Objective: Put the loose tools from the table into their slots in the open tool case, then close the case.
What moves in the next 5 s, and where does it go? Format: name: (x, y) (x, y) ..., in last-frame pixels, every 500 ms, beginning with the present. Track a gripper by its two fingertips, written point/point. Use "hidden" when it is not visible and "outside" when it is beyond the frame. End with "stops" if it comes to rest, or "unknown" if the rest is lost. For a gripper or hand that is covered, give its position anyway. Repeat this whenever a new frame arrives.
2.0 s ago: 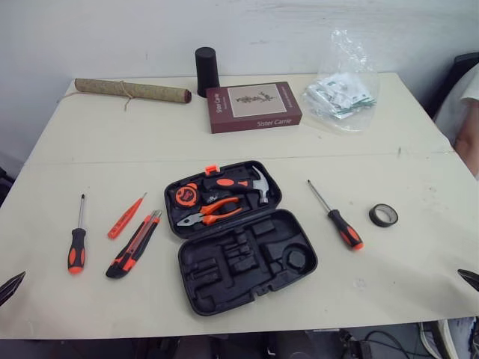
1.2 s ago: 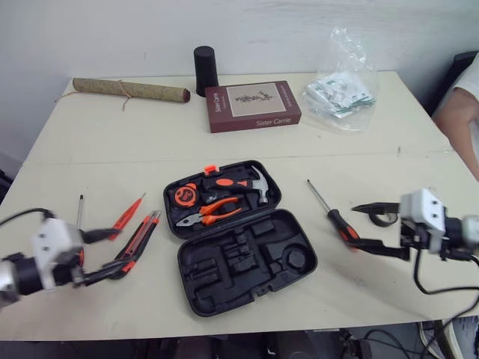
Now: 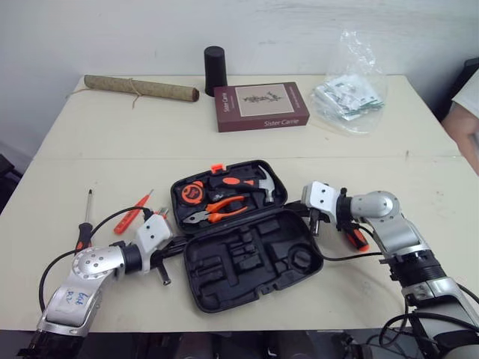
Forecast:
black tool case: (245, 235) (252, 244) (249, 251) (251, 252) (251, 259) stops
black and orange screwdriver: (85, 233) (92, 230) (85, 233) (85, 233) (85, 233) (88, 233) (85, 233) (82, 236) (76, 232) (71, 228) (91, 222)
left gripper: (192, 238)/(194, 242) (195, 235)/(195, 239) (192, 242)/(192, 246) (196, 241)/(197, 245) (198, 242)/(198, 246) (131, 251)/(132, 256) outside (0, 241)/(20, 262) (21, 239)/(40, 253) (43, 238)/(60, 245) (83, 232)/(95, 237)
right gripper: (283, 204)/(282, 208) (295, 230)/(294, 234) (299, 227)/(298, 231) (296, 231)/(296, 235) (298, 242)/(297, 245) (364, 247)/(362, 256) (462, 233)/(439, 266) (402, 224)/(385, 263) (369, 220)/(358, 265) (336, 215)/(330, 268) (316, 212)/(313, 268)

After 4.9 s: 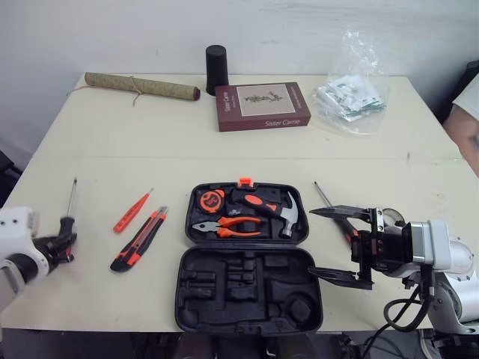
black tool case: (249, 259) (252, 259) (253, 258) (253, 257) (251, 253) (251, 251) (251, 251) (253, 252) (253, 254) (262, 257) (259, 256)
black and orange screwdriver: (67, 224) (170, 220) (207, 244) (229, 256) (230, 250) (231, 248) (231, 248) (234, 249) (234, 251) (243, 251) (241, 253)
black and orange screwdriver: (344, 221) (348, 223) (350, 223) (350, 224) (350, 224) (350, 224) (350, 224) (352, 225) (351, 227) (362, 232) (359, 229)
orange voltage tester pen: (132, 213) (137, 212) (139, 211) (140, 211) (140, 211) (140, 211) (140, 211) (143, 209) (144, 213) (153, 211) (148, 212)
black and orange utility knife: (140, 240) (143, 239) (145, 238) (147, 238) (147, 238) (147, 238) (147, 238) (149, 237) (150, 240) (159, 239) (154, 239)
left gripper: (60, 236)/(76, 238) (159, 222)/(160, 237) (191, 241)/(191, 255) (210, 249)/(209, 262) (210, 240)/(208, 253) (204, 220)/(205, 227) (232, 248)/(231, 251) (237, 246)/(236, 249) (237, 248)/(237, 251) (247, 248)/(246, 252) (220, 215)/(221, 231)
right gripper: (309, 212)/(308, 269) (338, 213)/(332, 265) (345, 221)/(337, 272) (348, 226)/(339, 277) (345, 225)/(336, 276) (341, 225)/(332, 275) (339, 226)/(330, 275) (340, 226)/(330, 274) (352, 221)/(337, 263) (355, 225)/(338, 266) (382, 221)/(359, 259)

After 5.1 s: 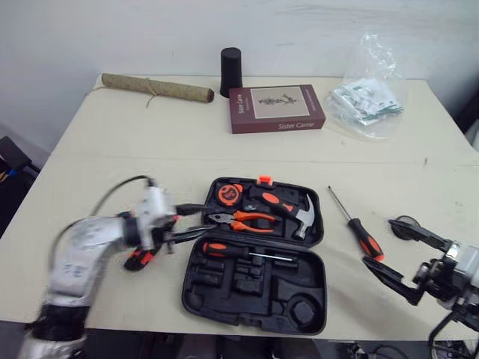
black tool case: (258, 256) (258, 254) (254, 254) (254, 254) (255, 254) (255, 254) (253, 253) (250, 253) (248, 252) stops
black and orange screwdriver: (241, 253) (241, 251) (237, 252) (237, 250) (237, 250) (238, 250) (236, 250) (234, 250) (232, 250) stops
black and orange screwdriver: (358, 228) (357, 227) (354, 225) (354, 225) (354, 225) (349, 228) (313, 244) (277, 260) (265, 264) (260, 264) (260, 265)
orange voltage tester pen: (147, 212) (147, 210) (140, 213) (142, 211) (143, 211) (143, 210) (140, 211) (138, 211) (134, 213) stops
black and orange utility knife: (153, 239) (153, 237) (148, 241) (150, 239) (150, 238) (150, 237) (147, 238) (145, 239) (142, 240) stops
left gripper: (214, 208)/(216, 227) (12, 248)/(45, 268) (91, 209)/(115, 239) (191, 223)/(198, 270) (208, 230)/(210, 280) (207, 231)/(209, 282) (196, 241)/(198, 292) (185, 250)/(186, 302) (182, 254)/(183, 306) stops
right gripper: (388, 221)/(363, 258) (478, 269)/(466, 304) (443, 244)/(409, 266) (373, 230)/(346, 245) (367, 229)/(345, 236) (363, 236)/(348, 244) (332, 246)/(323, 257) (300, 257)/(297, 270) (288, 258)/(286, 272) (281, 258)/(279, 272) (264, 252)/(263, 262)

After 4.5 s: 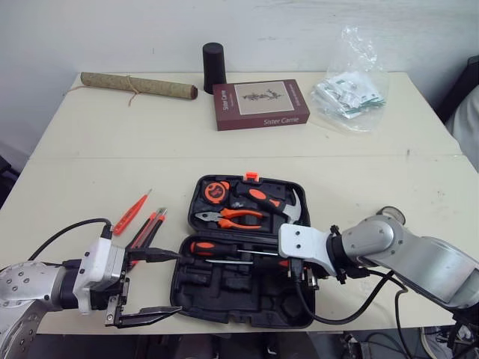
orange voltage tester pen: (131, 214) (131, 214) (131, 214) (131, 214) (130, 215) (130, 215) (129, 215) (129, 215) (131, 214) (138, 210) (147, 215)
left gripper: (181, 257)/(183, 308) (180, 255)/(182, 306) (180, 253)/(182, 304) (180, 251)/(182, 302) (180, 249)/(183, 299) (120, 250)/(126, 290) (45, 253)/(57, 280) (25, 235)/(59, 253) (101, 201)/(128, 214) (122, 207)/(140, 219) (138, 214)/(144, 222)
right gripper: (281, 258)/(279, 272) (264, 252)/(263, 262) (247, 246)/(247, 251) (248, 262)/(247, 266) (245, 264)/(244, 268) (318, 250)/(309, 263) (404, 237)/(385, 260) (405, 215)/(385, 253) (327, 200)/(317, 256) (314, 208)/(306, 270) (325, 215)/(316, 273)

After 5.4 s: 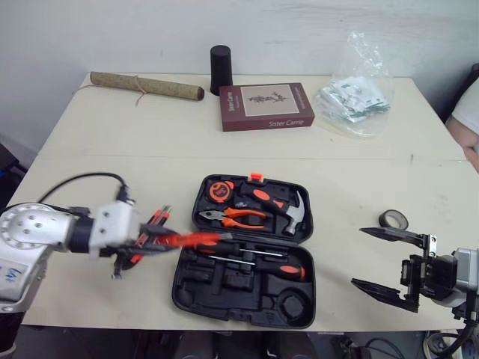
orange voltage tester pen: (190, 239) (211, 267) (219, 267) (224, 268) (223, 269) stops
left gripper: (172, 232)/(171, 247) (198, 260)/(195, 272) (208, 260)/(204, 273) (213, 258)/(207, 272) (209, 253)/(199, 268) (205, 248)/(192, 265) (222, 270)/(221, 274) (231, 272)/(229, 276) (232, 267)/(231, 271) (181, 257)/(187, 267) (95, 244)/(115, 264)
right gripper: (359, 230)/(351, 280) (360, 240)/(353, 290) (359, 240)/(350, 291) (356, 238)/(346, 289) (350, 234)/(340, 284) (344, 230)/(334, 279) (344, 231)/(333, 279) (342, 231)/(331, 279) (341, 233)/(331, 281) (370, 239)/(357, 284) (419, 246)/(401, 287)

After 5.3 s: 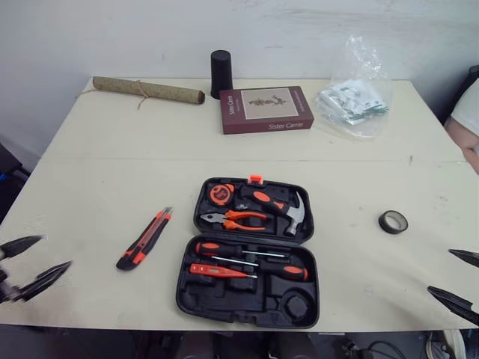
black and orange utility knife: (145, 239) (143, 240) (142, 241) (145, 239) (156, 237) (189, 262) (228, 294) (231, 297) (234, 300) (237, 301) (241, 301)
left gripper: (43, 236)/(72, 262) (48, 242)/(72, 261) (128, 228)/(156, 242) (144, 230)/(159, 239) (158, 227)/(168, 243) (187, 253)/(189, 272) (219, 286)/(214, 307) (221, 289)/(217, 310) (224, 291)/(219, 312) (228, 290)/(224, 315) (234, 288)/(231, 318)
right gripper: (448, 251)/(427, 288) (424, 250)/(407, 292) (356, 235)/(348, 290) (335, 237)/(331, 296) (375, 223)/(362, 272) (394, 239)/(382, 288) (408, 263)/(400, 315) (397, 260)/(389, 313) (385, 257)/(378, 312) (374, 251)/(367, 306) (367, 245)/(360, 299)

